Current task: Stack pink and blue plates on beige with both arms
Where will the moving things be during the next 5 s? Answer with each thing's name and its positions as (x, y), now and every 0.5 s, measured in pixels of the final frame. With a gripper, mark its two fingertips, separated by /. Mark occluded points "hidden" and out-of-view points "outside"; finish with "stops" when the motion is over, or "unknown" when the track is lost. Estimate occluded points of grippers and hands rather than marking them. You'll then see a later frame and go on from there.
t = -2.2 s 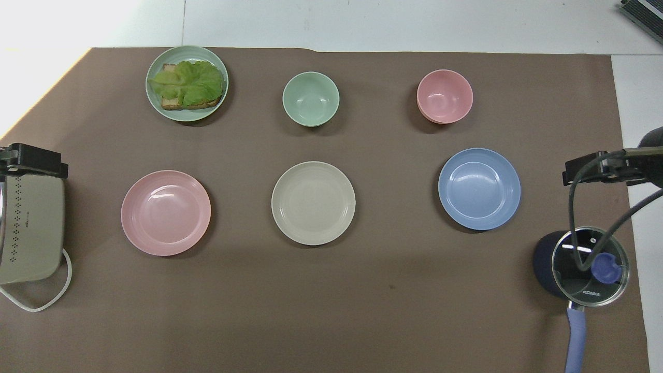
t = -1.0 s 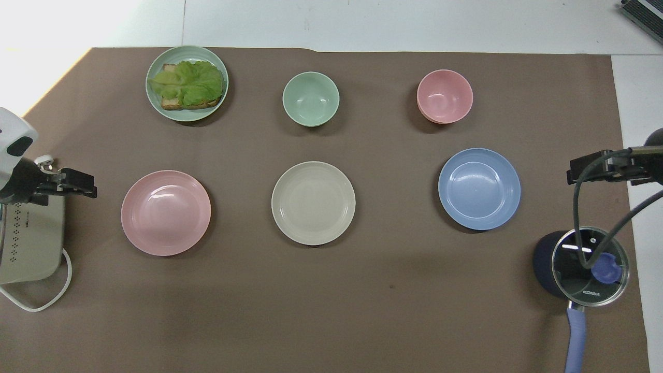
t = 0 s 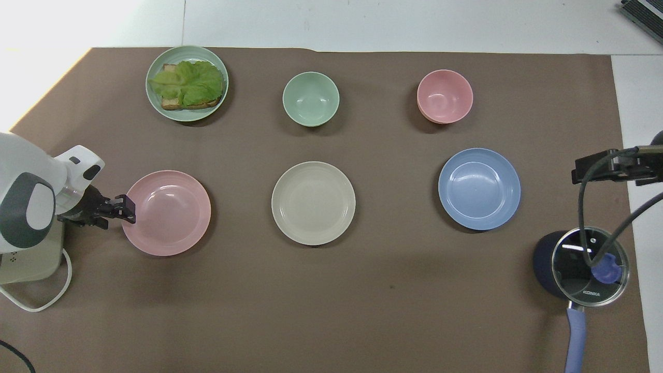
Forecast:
pink plate: (166, 212) (166, 212) (168, 222) (178, 218) (265, 207) (307, 203) (313, 203) stops
robot's left gripper: (132, 217)/(104, 223) (130, 225)/(116, 228) (123, 228)/(122, 228) (116, 227)/(115, 227) (230, 215)/(229, 216) (264, 210)/(255, 213) (250, 196)/(213, 208) (116, 158)/(68, 162) (75, 146)/(17, 148) stops
robot's right gripper: (638, 178)/(578, 176) (639, 178)/(579, 176) (640, 178)/(580, 176) (643, 178)/(583, 176) (643, 178)/(583, 176) (643, 178)/(583, 176) (644, 173)/(584, 170) (593, 166)/(544, 164) (568, 168)/(525, 168) (554, 178)/(515, 179) (535, 182)/(509, 182)

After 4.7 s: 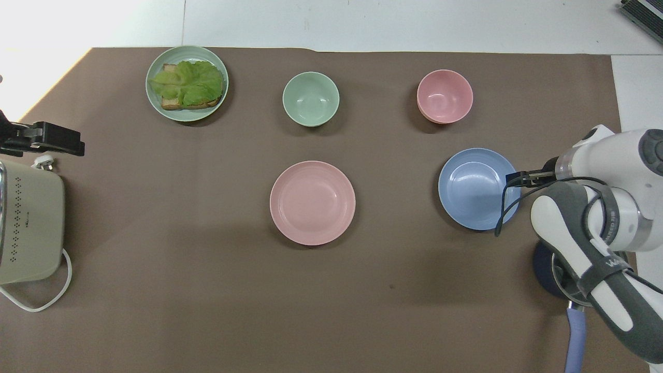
blue plate: (479, 189) (479, 189) (479, 188) (477, 187) (462, 180) (410, 180) (351, 180) (327, 190) (314, 199) stops
robot's right gripper: (548, 180)/(511, 182) (529, 184)/(510, 184) (520, 184)/(515, 184) (518, 182)/(516, 182) (510, 174)/(508, 174) (469, 170)/(467, 171) (399, 174)/(397, 174) (372, 183)/(370, 183) (355, 191)/(352, 192) (368, 187)/(343, 191) (401, 163)/(363, 166)

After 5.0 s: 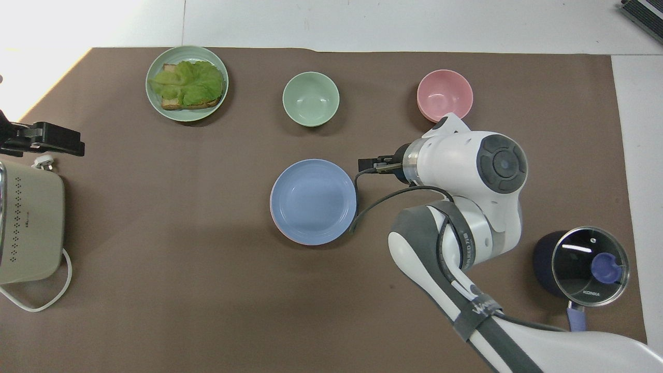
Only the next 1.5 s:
robot's right gripper: (405, 161)/(368, 163) (485, 149)/(443, 145) (575, 143)/(525, 137) (595, 157)/(539, 153)

